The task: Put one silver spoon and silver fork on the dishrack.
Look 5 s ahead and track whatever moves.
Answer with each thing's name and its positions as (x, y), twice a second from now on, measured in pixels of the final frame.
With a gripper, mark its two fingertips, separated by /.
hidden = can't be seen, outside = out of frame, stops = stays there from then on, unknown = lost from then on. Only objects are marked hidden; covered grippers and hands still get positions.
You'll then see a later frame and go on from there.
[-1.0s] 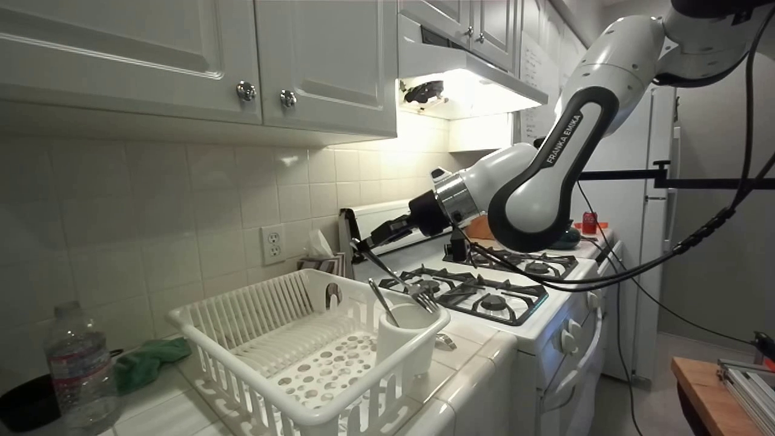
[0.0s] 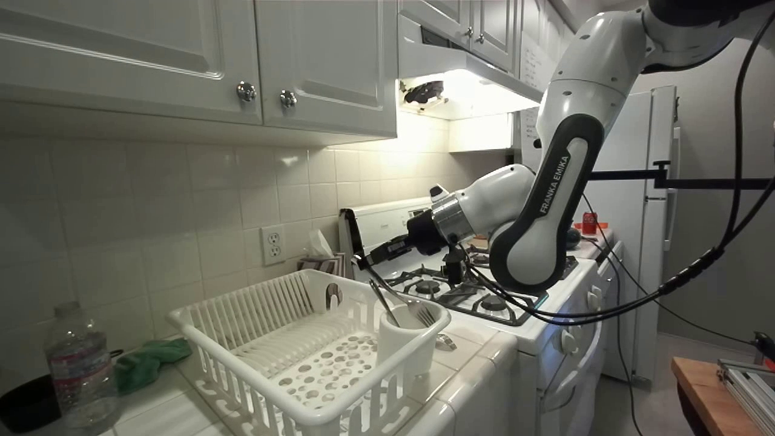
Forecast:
silver fork: (396, 294) (396, 298) (396, 303) (396, 308) stops
gripper: (360, 267)/(359, 267) (360, 272)/(358, 272) (361, 278)/(360, 279) (363, 283)/(362, 284) (365, 283)/(361, 285) (373, 281)/(358, 288) (379, 273)/(359, 283) (391, 267)/(371, 277) (405, 257)/(387, 269) (414, 259)/(399, 272) (423, 242)/(410, 250)

